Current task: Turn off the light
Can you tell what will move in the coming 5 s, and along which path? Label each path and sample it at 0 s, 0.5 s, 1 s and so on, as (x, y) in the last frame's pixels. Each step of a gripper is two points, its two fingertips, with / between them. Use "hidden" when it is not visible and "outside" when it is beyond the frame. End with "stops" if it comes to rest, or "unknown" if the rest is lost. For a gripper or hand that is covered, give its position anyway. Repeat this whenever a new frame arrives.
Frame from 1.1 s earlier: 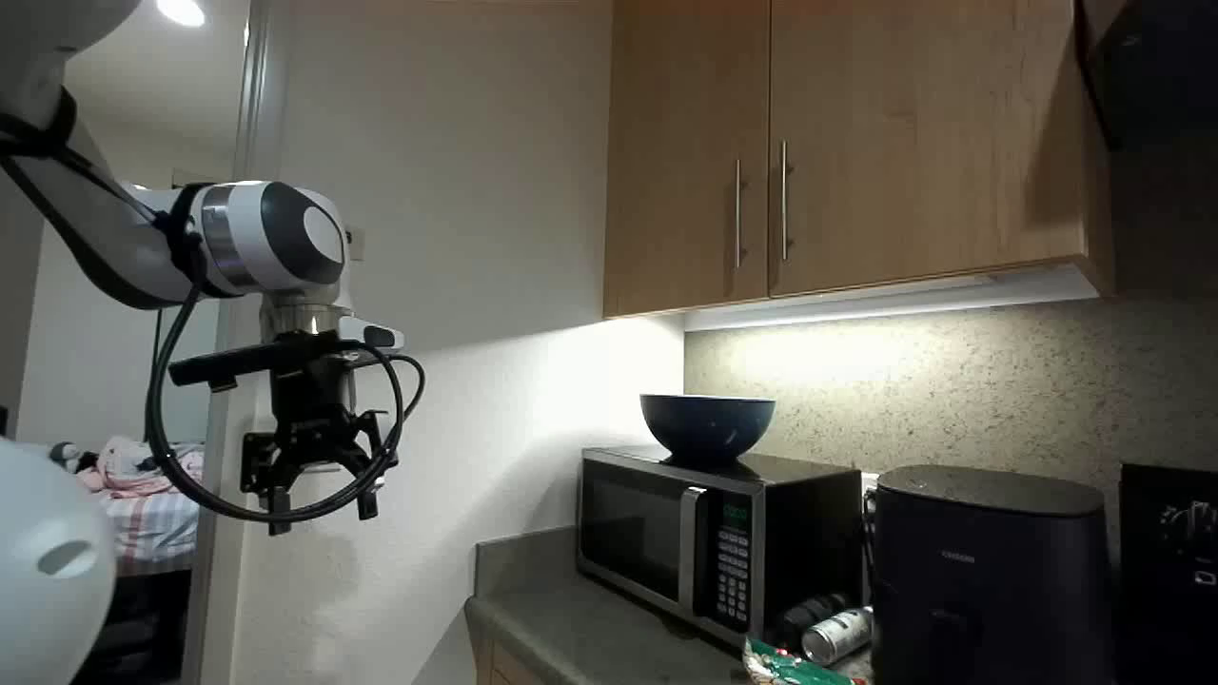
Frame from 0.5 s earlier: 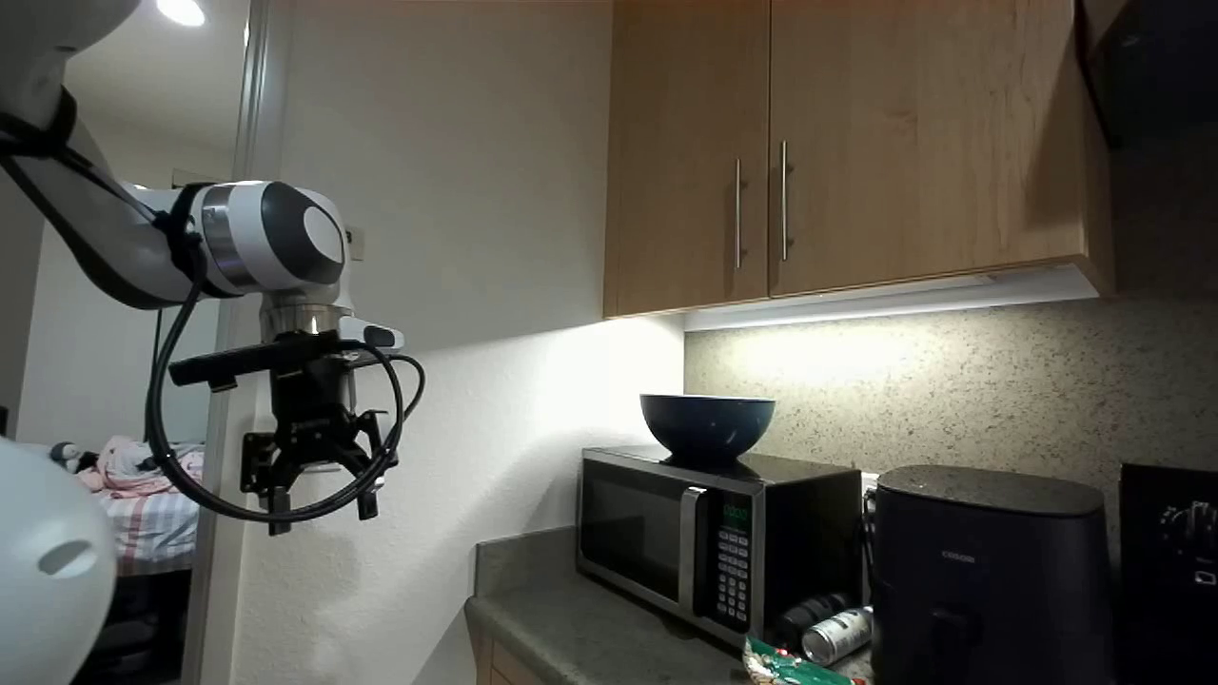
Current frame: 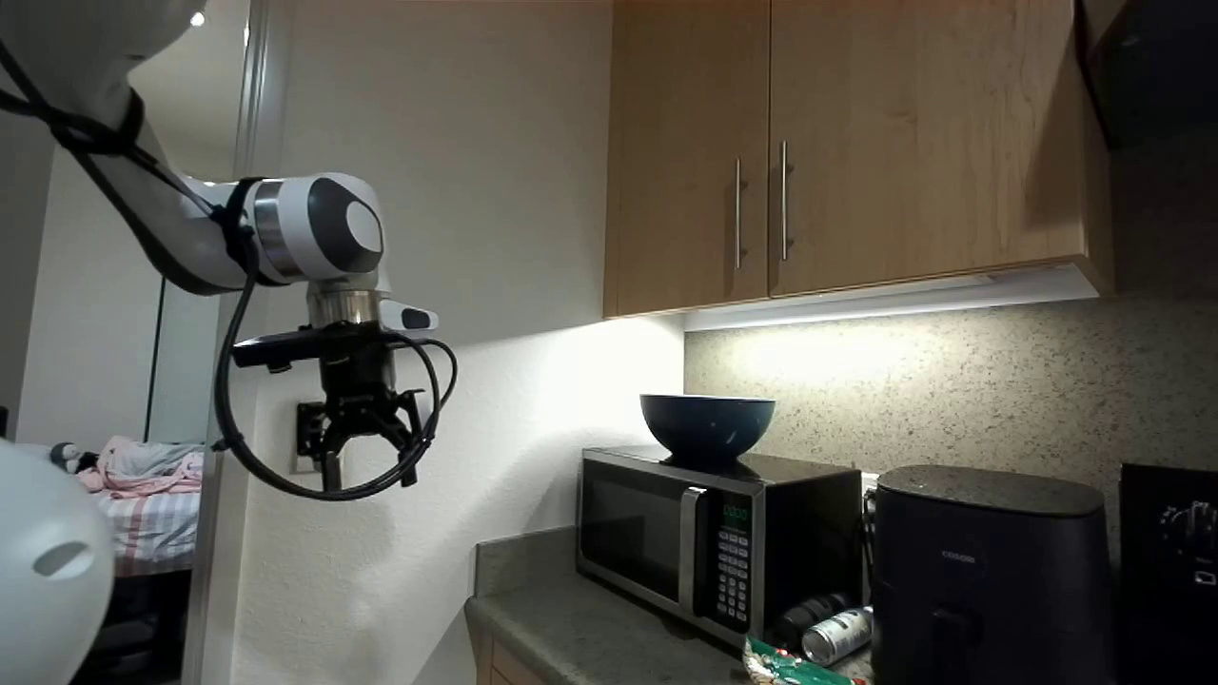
black robot gripper: (333, 495)/(409, 483) (372, 461)/(441, 457) (373, 452)/(439, 451) (370, 445)/(433, 446) (367, 438)/(428, 441) (351, 447)/(410, 451) (330, 450)/(391, 454) (323, 458)/(383, 460) (322, 451)/(384, 453) (341, 395)/(400, 403) (350, 384)/(405, 390)

